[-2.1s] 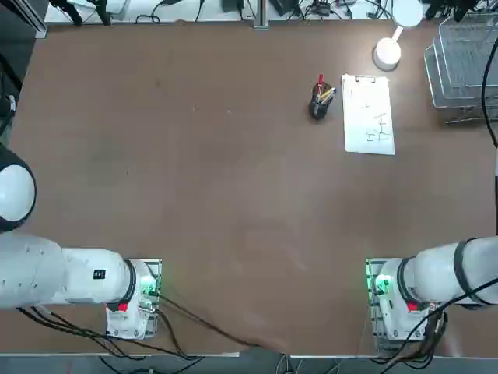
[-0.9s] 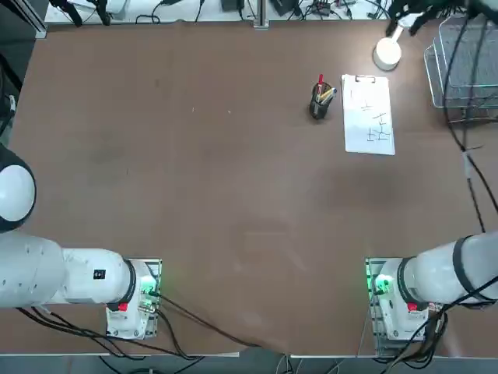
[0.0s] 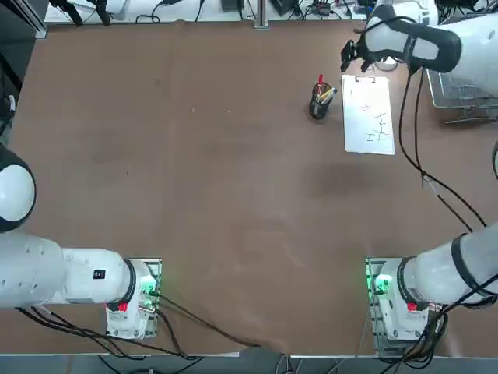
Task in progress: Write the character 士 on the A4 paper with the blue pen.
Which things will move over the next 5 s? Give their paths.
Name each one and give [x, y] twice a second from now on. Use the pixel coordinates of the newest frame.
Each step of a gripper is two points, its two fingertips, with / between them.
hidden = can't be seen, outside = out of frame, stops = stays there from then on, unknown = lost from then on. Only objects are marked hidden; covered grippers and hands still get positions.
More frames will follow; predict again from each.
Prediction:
right gripper: [342, 71]/[363, 71] [337, 75]/[356, 76] [332, 79]/[350, 80] [327, 85]/[343, 87] [324, 89]/[340, 92] [324, 92]/[339, 95] [324, 94]/[338, 97] stops

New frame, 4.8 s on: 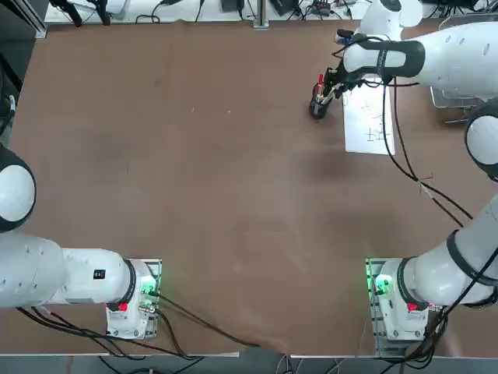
blue pen: [326, 100] [326, 100] [326, 100] [326, 100] [326, 100] [326, 100] [325, 100] [325, 100] [326, 98] [331, 92] [339, 86]
right gripper: [324, 95]/[337, 98] [325, 96]/[336, 98] [326, 96]/[336, 98] [326, 96]/[335, 98] [326, 96]/[335, 98] [326, 96]/[335, 98] [327, 96]/[335, 98] [327, 96]/[335, 98] [327, 95]/[335, 96] [331, 90]/[338, 92] [337, 85]/[345, 86]

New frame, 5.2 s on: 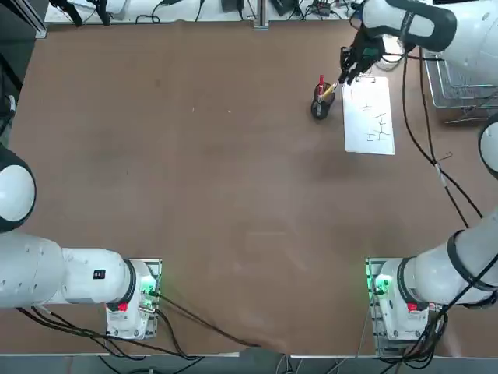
blue pen: [342, 83] [349, 83] [359, 82] [370, 85] [373, 97] [373, 110] [371, 114] [370, 113] [371, 114] [371, 115] [372, 118]
right gripper: [341, 83]/[349, 84] [347, 83]/[354, 84] [358, 80]/[366, 81] [370, 82]/[377, 82] [373, 95]/[381, 94] [372, 109]/[380, 107] [370, 113]/[378, 111] [369, 114]/[377, 111] [370, 114]/[378, 112] [370, 115]/[378, 114] [371, 118]/[379, 117]

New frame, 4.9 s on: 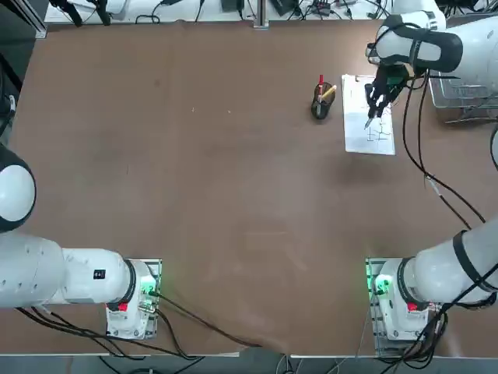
blue pen: [372, 118] [372, 121] [371, 121] [371, 123] [370, 125] [370, 125] [369, 125] [368, 125] [366, 125] [363, 125] [362, 123]
right gripper: [371, 117]/[379, 116] [370, 120]/[378, 120] [370, 121]/[378, 121] [368, 123]/[376, 123] [368, 125]/[376, 125] [368, 125]/[376, 125] [367, 125]/[375, 125] [366, 124]/[374, 125] [364, 124]/[371, 125] [362, 124]/[369, 125] [360, 122]/[367, 123]

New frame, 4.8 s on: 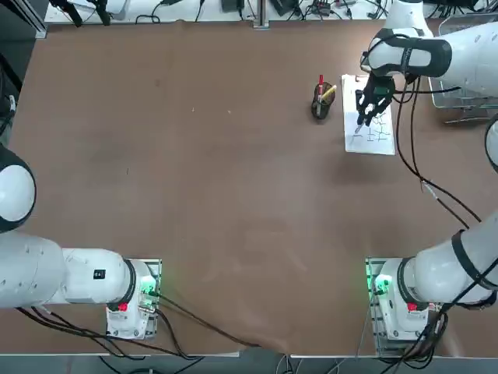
blue pen: [362, 125] [362, 122] [365, 118] [369, 116] [370, 118] [369, 120] [369, 121] [368, 120] [366, 120] [363, 120] [362, 120]
right gripper: [360, 124]/[367, 125] [360, 121]/[367, 122] [363, 117]/[371, 117] [366, 116]/[374, 116] [368, 118]/[376, 118] [367, 120]/[375, 120] [367, 120]/[375, 120] [366, 119]/[374, 120] [365, 119]/[373, 120] [361, 119]/[369, 121] [359, 119]/[367, 121]

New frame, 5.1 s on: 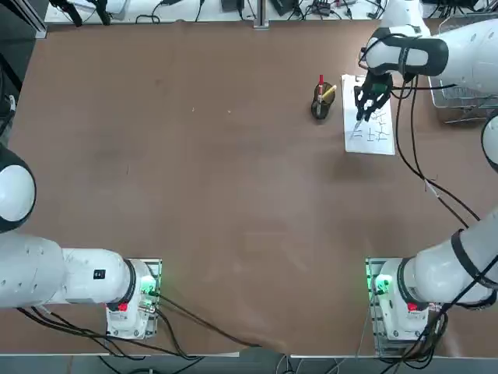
blue pen: [361, 120] [360, 120] [358, 120] [358, 118] [360, 116] [366, 112] [373, 107] [374, 102] [374, 104] [370, 106] [369, 111]
right gripper: [359, 119]/[366, 121] [357, 119]/[365, 121] [355, 119]/[363, 121] [356, 117]/[364, 118] [358, 115]/[366, 116] [365, 112]/[372, 111] [373, 108]/[380, 104] [375, 104]/[380, 98] [376, 106]/[379, 100] [372, 109]/[374, 103] [369, 114]/[371, 108]

